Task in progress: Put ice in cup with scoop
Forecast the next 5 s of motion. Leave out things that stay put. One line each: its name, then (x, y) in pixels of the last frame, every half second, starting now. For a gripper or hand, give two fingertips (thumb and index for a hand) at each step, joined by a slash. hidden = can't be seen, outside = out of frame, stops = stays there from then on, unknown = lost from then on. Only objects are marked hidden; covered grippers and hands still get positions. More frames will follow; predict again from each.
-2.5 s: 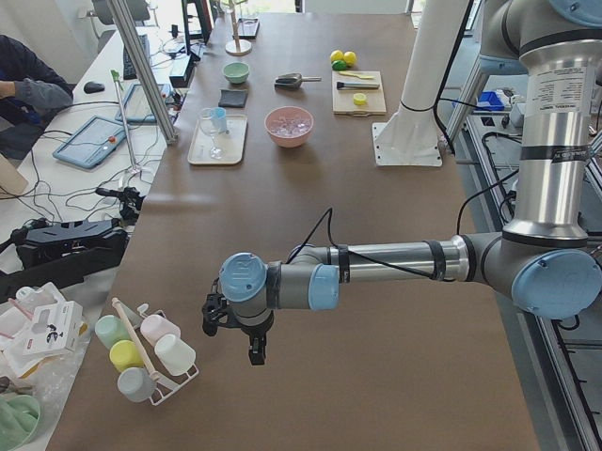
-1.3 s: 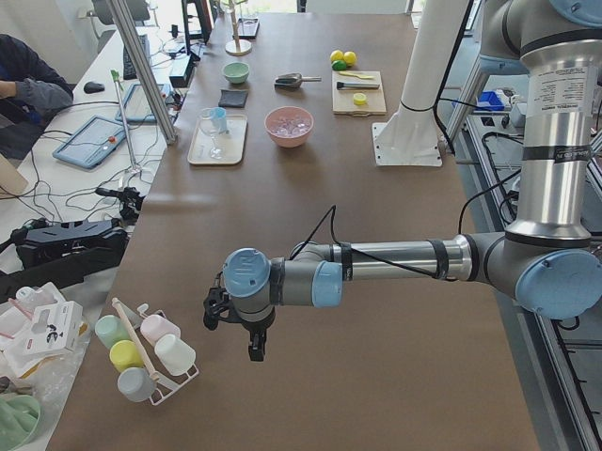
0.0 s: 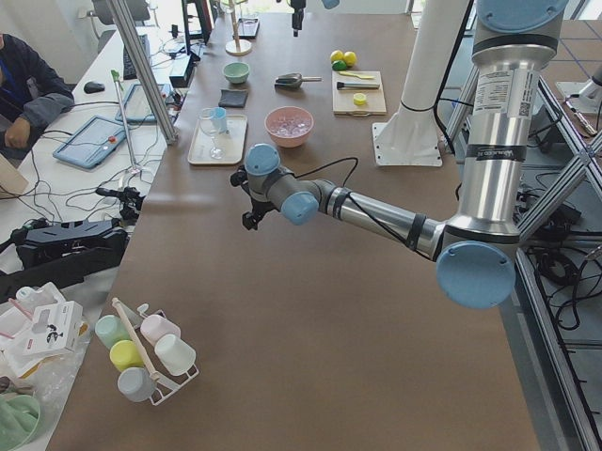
metal scoop: (293, 81) (293, 81) (293, 81) (292, 81) (290, 77) (288, 74) (287, 70) (287, 65) (287, 61) (289, 65) (291, 74)
person's hand: (8, 135)/(10, 145) (11, 136)/(13, 146) (13, 137)/(16, 147) (15, 137)/(19, 148) (15, 137)/(19, 148) (15, 137)/(19, 148) (13, 130)/(16, 140) (8, 109)/(9, 118) (3, 88)/(2, 95) outside outside
robot's left gripper: (255, 228)/(276, 211) (268, 184)/(288, 174) (280, 168)/(300, 161) (275, 167)/(296, 163) (272, 162)/(293, 161) (276, 158)/(297, 157) (277, 154)/(298, 153) (278, 151)/(299, 151) stops
robot's right gripper: (302, 48)/(305, 42) (313, 76)/(316, 68) (318, 88)/(321, 79) (315, 96)/(318, 86) (316, 96)/(318, 89) (317, 94)/(318, 92) (311, 82)/(311, 80) (310, 73)/(310, 72) (312, 67)/(309, 66) (314, 60)/(311, 59) (316, 63)/(311, 63)

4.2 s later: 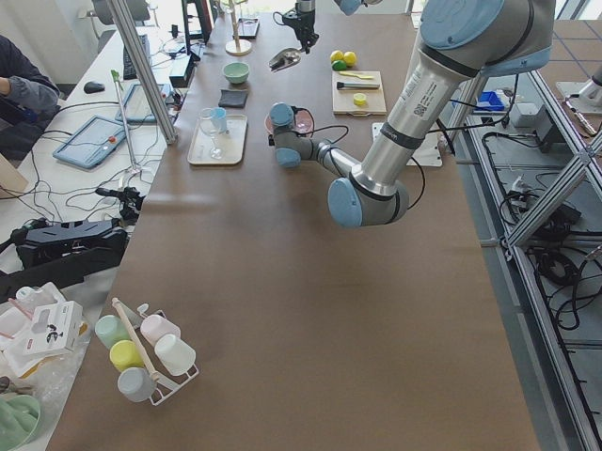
metal scoop: (287, 59) (289, 68) (292, 77) (293, 85) (293, 91) (292, 97) (290, 103) (288, 107) stops
robot's right gripper: (312, 64)/(309, 62) (316, 62)/(312, 60) (313, 65)/(309, 65) (303, 73)/(298, 73) (303, 80)/(298, 80) (302, 87)/(297, 87) (301, 94)/(297, 94) (300, 99)/(295, 99) stops

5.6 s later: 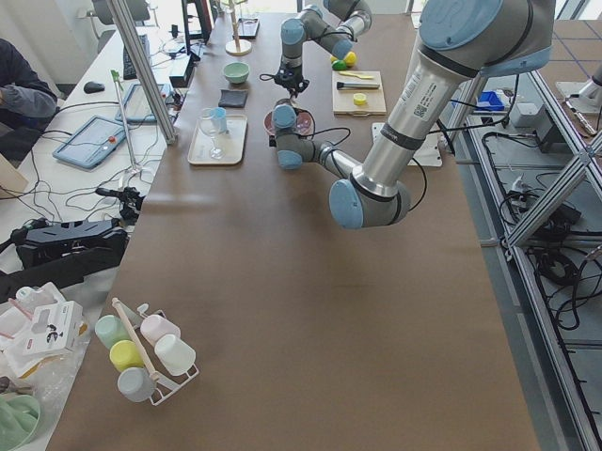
metal scoop: (285, 108) (285, 105) (284, 102) (279, 90) (266, 80) (248, 76) (239, 77) (230, 78) (228, 82) (231, 86) (231, 90)
robot's left gripper: (278, 148)/(299, 148) (278, 149)/(299, 149) (278, 150)/(299, 150) (278, 150)/(299, 150) (279, 150)/(299, 151) (278, 152)/(299, 152) (278, 152)/(299, 153) (272, 153)/(293, 152) (259, 159)/(281, 157) (249, 172)/(272, 167) (237, 195)/(260, 183)
robot's right gripper: (301, 106)/(297, 105) (302, 107)/(298, 106) (300, 107)/(296, 105) (297, 100)/(293, 99) (285, 80)/(281, 79) (275, 80)/(272, 78) (261, 80)/(259, 78) (255, 82)/(253, 80) (256, 82)/(254, 80) (263, 83)/(262, 81) (265, 87)/(263, 85)

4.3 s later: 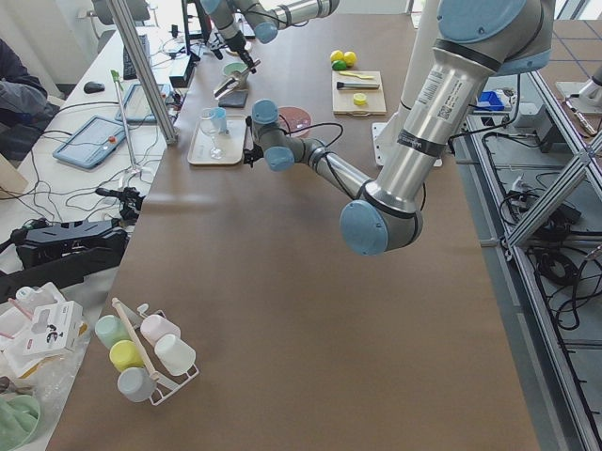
metal scoop: (231, 85) (231, 88) (231, 92) (230, 94) (229, 89) (233, 74) (255, 65) (276, 56) (286, 70) (292, 80) (293, 82)
robot's left gripper: (252, 166)/(275, 162) (244, 183)/(268, 174) (226, 215)/(249, 199) (226, 247)/(241, 222) (242, 288)/(249, 257) (251, 300)/(256, 268) (258, 308)/(262, 275) (264, 322)/(268, 289) stops
robot's right gripper: (260, 83)/(259, 81) (265, 86)/(263, 84) (264, 87)/(262, 85) (260, 86)/(258, 84) (259, 84)/(257, 82) (262, 71)/(260, 69) (286, 62)/(285, 59) (302, 66)/(302, 63) (314, 82)/(314, 80) (319, 88)/(319, 86) (321, 91)/(321, 88)

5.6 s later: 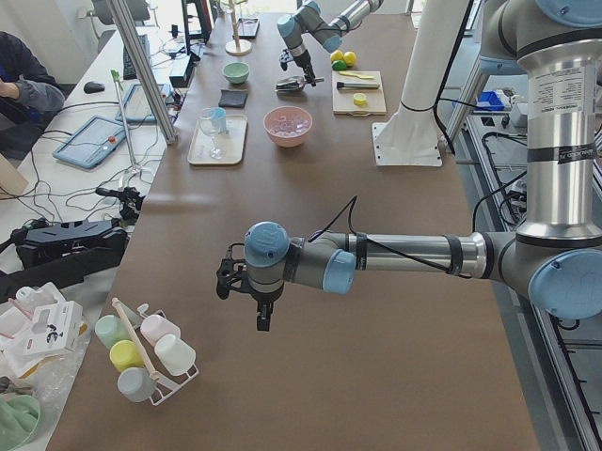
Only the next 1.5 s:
robot's right gripper: (320, 95)/(320, 90) (307, 88)/(307, 78) (283, 58)/(285, 49) (284, 26)/(285, 17)

